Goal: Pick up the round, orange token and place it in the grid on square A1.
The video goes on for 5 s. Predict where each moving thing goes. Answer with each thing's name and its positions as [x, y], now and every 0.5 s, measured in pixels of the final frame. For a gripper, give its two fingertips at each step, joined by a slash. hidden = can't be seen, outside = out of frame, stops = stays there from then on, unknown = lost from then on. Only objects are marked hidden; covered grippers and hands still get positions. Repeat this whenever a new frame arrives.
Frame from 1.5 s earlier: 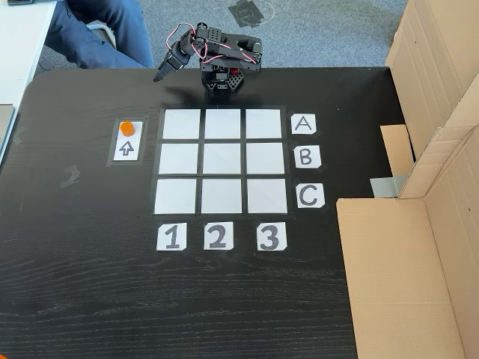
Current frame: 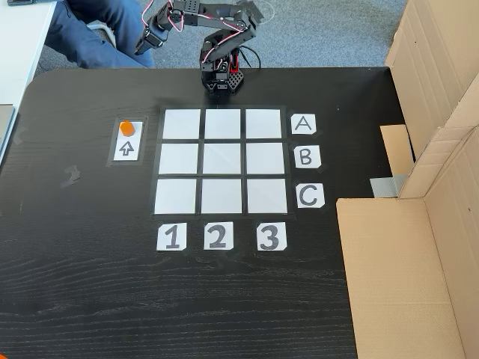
round orange token: [127, 129] [127, 129] [127, 129] [127, 129] [127, 129] [127, 129] [127, 129] [127, 129] [128, 129] [128, 125] [125, 116]
gripper: [137, 49]/[135, 54] [126, 52]/[125, 60] [121, 69]/[122, 84] [125, 94]/[118, 109] [131, 113]/[124, 129] [133, 121]/[125, 136] [133, 124]/[125, 140] [132, 125]/[125, 140] [132, 126]/[126, 138] [133, 126]/[128, 134] [129, 117]/[125, 125]

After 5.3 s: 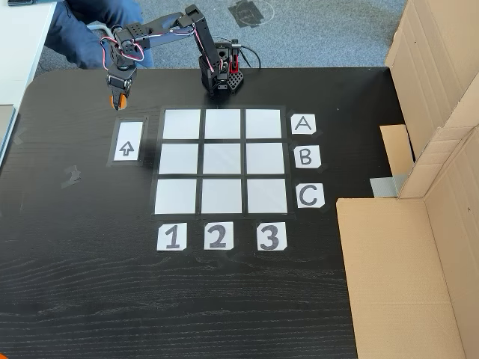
round orange token: [118, 102] [135, 85] [150, 83] [160, 87] [169, 92] [174, 99] [176, 108] [179, 116] [180, 118] stops
gripper: [124, 101]/[119, 108] [139, 85]/[135, 92] [154, 83]/[151, 90] [165, 85]/[163, 92] [173, 90]/[174, 98] [177, 98]/[179, 105] [177, 106]/[179, 114] [180, 114]/[183, 121] [185, 118]/[189, 125] [184, 117]/[188, 125] [182, 116]/[185, 124]

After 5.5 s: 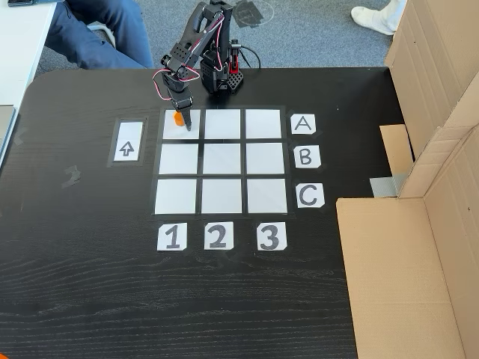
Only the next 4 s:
gripper: [182, 116]/[188, 130] [179, 113]/[185, 127] [165, 96]/[170, 109] [144, 54]/[144, 65] [149, 29]/[141, 39] [156, 51]/[148, 61] [160, 63]/[155, 71] [161, 66]/[159, 69] [160, 70]/[160, 72]

